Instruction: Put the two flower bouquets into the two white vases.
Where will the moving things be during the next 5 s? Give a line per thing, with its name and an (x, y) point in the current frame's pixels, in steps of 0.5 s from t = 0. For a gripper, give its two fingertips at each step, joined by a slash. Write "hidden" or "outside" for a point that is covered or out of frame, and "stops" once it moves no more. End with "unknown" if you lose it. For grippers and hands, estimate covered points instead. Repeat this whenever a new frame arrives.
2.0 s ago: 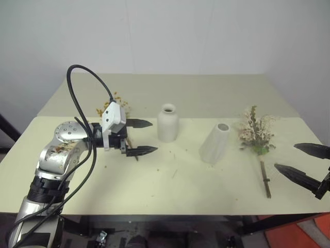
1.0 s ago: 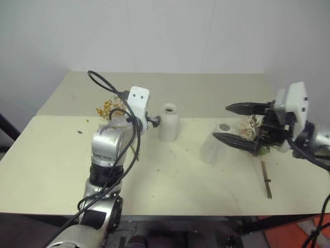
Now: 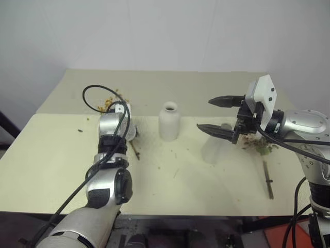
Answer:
yellow flower bouquet: (119, 122) (130, 120) (105, 37) (124, 34) (145, 34) (156, 42) (169, 48) (186, 61) (183, 69) (180, 77) (177, 82)
left gripper: (118, 126)/(129, 133) (128, 132)/(131, 134) (117, 55)/(120, 56) (137, 51)/(140, 50) (158, 49)/(160, 48) (166, 60)/(168, 59) (173, 73)/(175, 73) (175, 79)/(186, 83) (167, 83)/(178, 93) (159, 87)/(169, 103) (154, 84)/(160, 106)
right gripper: (208, 101)/(196, 125) (209, 101)/(197, 125) (217, 102)/(202, 124) (226, 106)/(208, 127) (234, 111)/(214, 130) (233, 113)/(212, 132) (234, 112)/(213, 131) (233, 114)/(212, 133) (232, 115)/(212, 133) (232, 115)/(212, 133) (245, 118)/(225, 133)

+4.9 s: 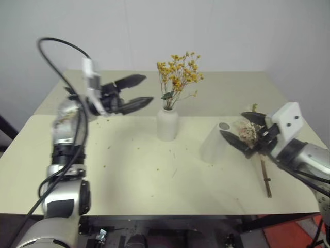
pink and cream flower bouquet: (257, 144) (257, 144) (257, 144) (256, 142) (270, 118) (297, 50) (287, 34) (274, 42) (266, 48) (260, 56) (254, 64)
left gripper: (146, 77)/(154, 98) (183, 114)/(186, 138) (200, 130)/(202, 155) (197, 129)/(199, 154) (194, 127)/(197, 152) (191, 123)/(195, 148) stops
right gripper: (241, 114)/(220, 130) (263, 137)/(249, 144) (263, 148)/(254, 152) (260, 151)/(256, 154) (274, 135)/(272, 137) (288, 70)/(285, 71) (271, 55)/(267, 56) (256, 68)/(253, 70) (247, 76)/(244, 78) (238, 89)/(235, 91) (234, 100)/(230, 101)

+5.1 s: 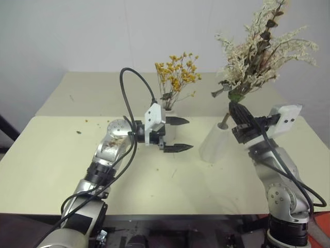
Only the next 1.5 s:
pink and cream flower bouquet: (253, 66) (229, 81) stops
left gripper: (190, 122)/(194, 146) (190, 122)/(194, 147) (169, 121)/(174, 144) (133, 118)/(138, 141)
right gripper: (233, 102)/(229, 103) (234, 111)/(216, 117) (266, 129)/(244, 141) (313, 154)/(291, 175)

